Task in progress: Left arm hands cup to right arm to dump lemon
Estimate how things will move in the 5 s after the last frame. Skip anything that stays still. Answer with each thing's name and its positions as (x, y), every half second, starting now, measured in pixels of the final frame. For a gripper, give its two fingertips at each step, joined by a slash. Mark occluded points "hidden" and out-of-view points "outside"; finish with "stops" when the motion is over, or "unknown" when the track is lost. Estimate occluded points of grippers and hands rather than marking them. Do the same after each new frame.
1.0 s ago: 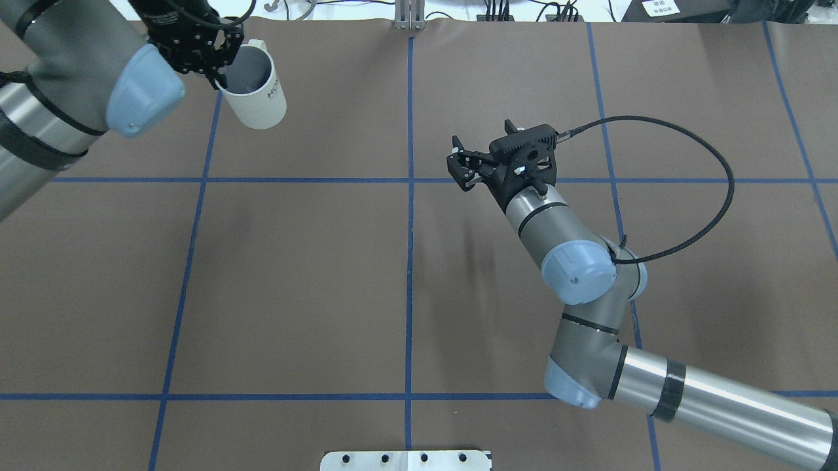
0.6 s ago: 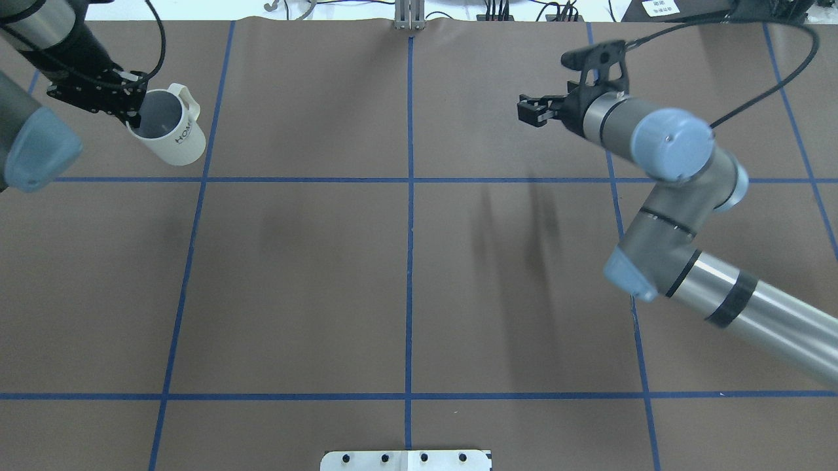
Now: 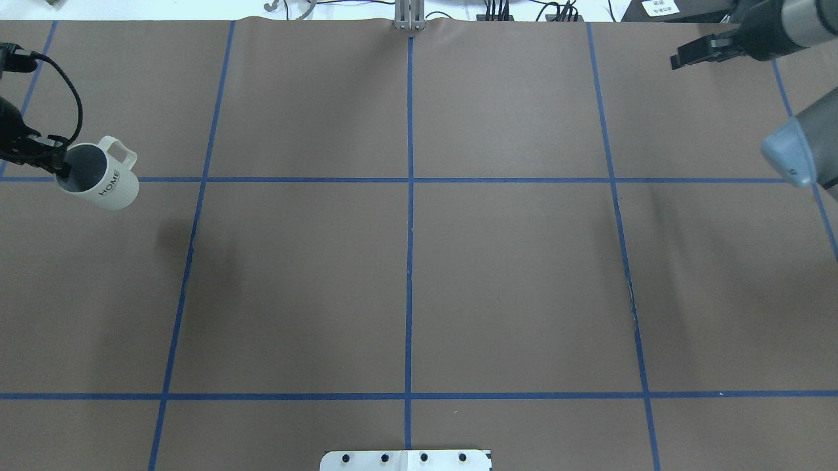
white mug: (99, 174) (66, 209) (63, 225) (65, 231) stops
robot's left gripper: (64, 172)/(67, 173) (29, 209)/(31, 209) (29, 224)/(31, 225) (31, 230)/(33, 230) (21, 228)/(45, 230) outside/(17, 197) outside outside outside stops
robot's right gripper: (677, 67)/(720, 59) (771, 138)/(820, 125) (789, 165)/outside (788, 168)/outside (785, 168)/(836, 155) (807, 171)/outside outside outside outside outside outside

